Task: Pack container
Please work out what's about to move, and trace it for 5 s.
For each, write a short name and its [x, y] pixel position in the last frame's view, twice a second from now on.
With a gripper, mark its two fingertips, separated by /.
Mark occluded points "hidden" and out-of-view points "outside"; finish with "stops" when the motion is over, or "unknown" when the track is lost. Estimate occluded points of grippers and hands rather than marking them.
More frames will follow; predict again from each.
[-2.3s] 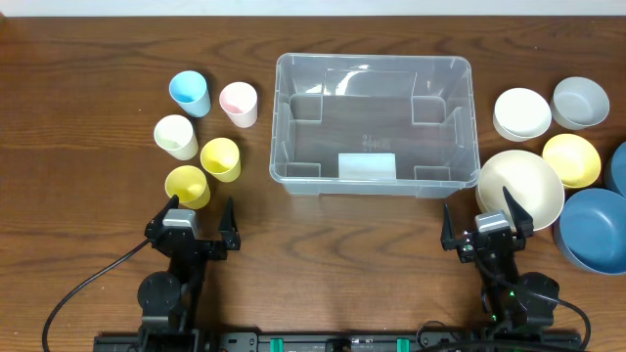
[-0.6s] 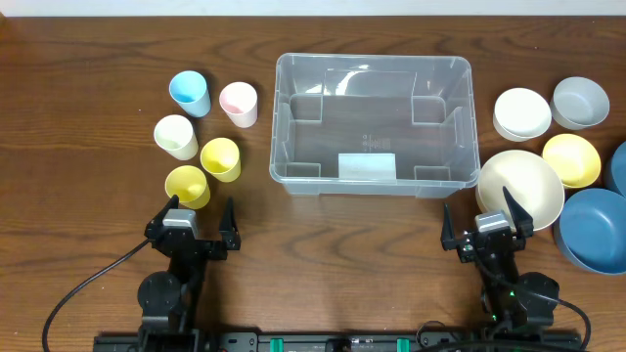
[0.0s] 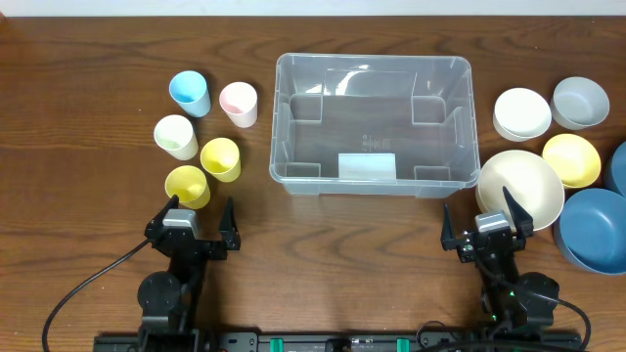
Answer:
robot's right gripper: [445, 202]/[500, 188] [440, 203]/[495, 188] [434, 202]/[485, 188] [453, 198]/[507, 183] [457, 187]/[509, 191] [547, 175]/[579, 222] [569, 206]/[588, 260] [560, 209]/[579, 261] [520, 205]/[544, 252] [518, 218]/[536, 266] [521, 221]/[537, 269]

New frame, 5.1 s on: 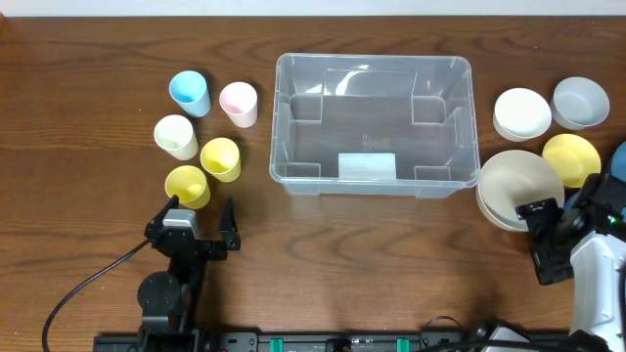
large cream bowl: [520, 191] [520, 191] [520, 191] [529, 185] [538, 179] [579, 147] [538, 75] [383, 69] [359, 83] [341, 94] [334, 100]
robot's right gripper: [524, 219]/[539, 267] [519, 223]/[532, 270] [519, 231]/[527, 260] [522, 240]/[524, 248] [533, 238]/[533, 238] [604, 190]/[604, 190] [555, 113]/[555, 113] [420, 92]/[420, 92] [392, 105]/[392, 105] [379, 116]/[379, 116] [372, 122]/[372, 122]

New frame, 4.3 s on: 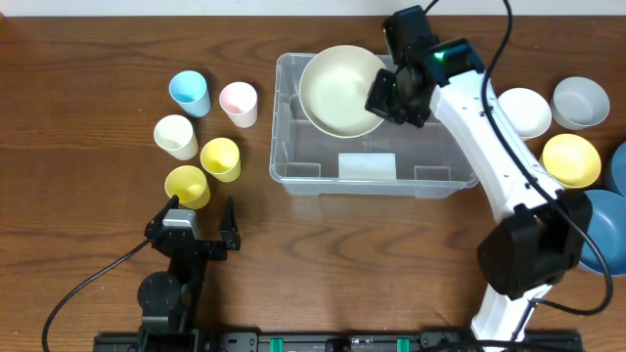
large cream bowl: [344, 92] [337, 98] [330, 103] [329, 107] [331, 114] [332, 121] stops
robot's right gripper: [381, 112]/[381, 112] [376, 117]/[376, 117] [366, 123]/[366, 123] [365, 127]/[365, 127] [366, 129]/[367, 129] [364, 137]/[367, 138] [353, 130]/[376, 140] [375, 80]/[422, 101] [530, 118]/[575, 158] [598, 181]/outside [571, 199]/[614, 238]

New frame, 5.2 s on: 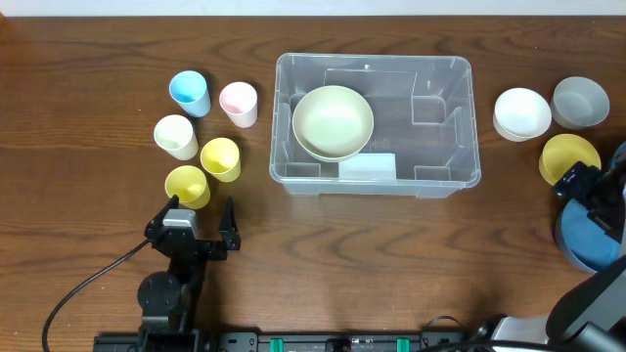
large dark blue bowl: [597, 232] [597, 232] [595, 234] [593, 237] [591, 243] [593, 247] [593, 246] [611, 226] [595, 121] [467, 68] [383, 82]
robot's right gripper: [564, 196]/[609, 231] [544, 212]/[587, 244] [538, 220]/[574, 250] [543, 226]/[565, 245] [551, 228]/[562, 238] [564, 223]/[564, 223] [563, 225]/[563, 225] [585, 197]/[585, 197] [602, 61]/[602, 61] [397, 69]/[397, 69] [331, 101]/[331, 101]

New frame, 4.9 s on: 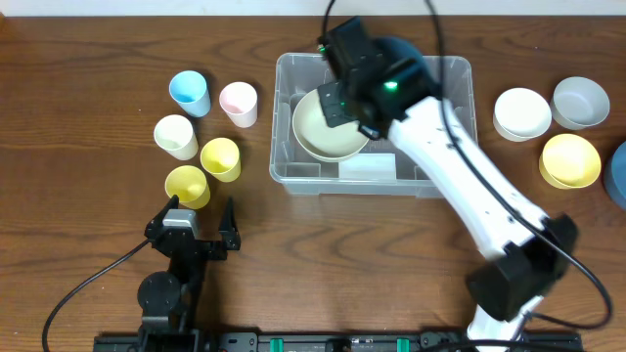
large dark blue bowl: [387, 80] [364, 88] [349, 94] [344, 97] [340, 106] [335, 115] stops
robot's right gripper: [339, 98]/[339, 98] [316, 103]/[316, 103] [307, 110]/[307, 110] [305, 112]/[310, 110] [290, 113]/[320, 103] [406, 63]/[468, 66] [623, 111]/outside outside outside outside outside

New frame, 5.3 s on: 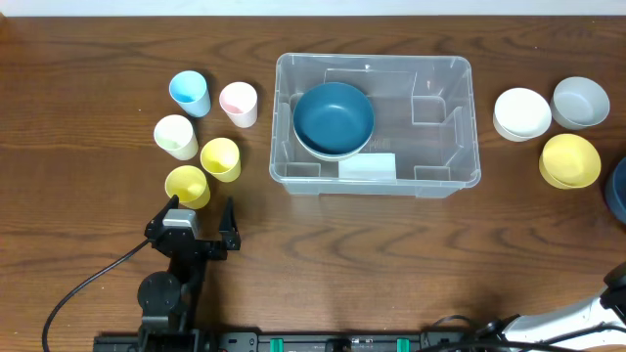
large dark blue bowl: [623, 191] [621, 196] hidden hidden [346, 76] [335, 97] [333, 108] [333, 114] stops
robot's right gripper: outside outside outside [497, 47]/[497, 47] [390, 90]/[390, 90] [372, 112]/[372, 112] [350, 107]/[383, 120] [359, 70]/[407, 86] [545, 80]/[598, 112] [557, 140]/[603, 167] [519, 170]/[564, 187]

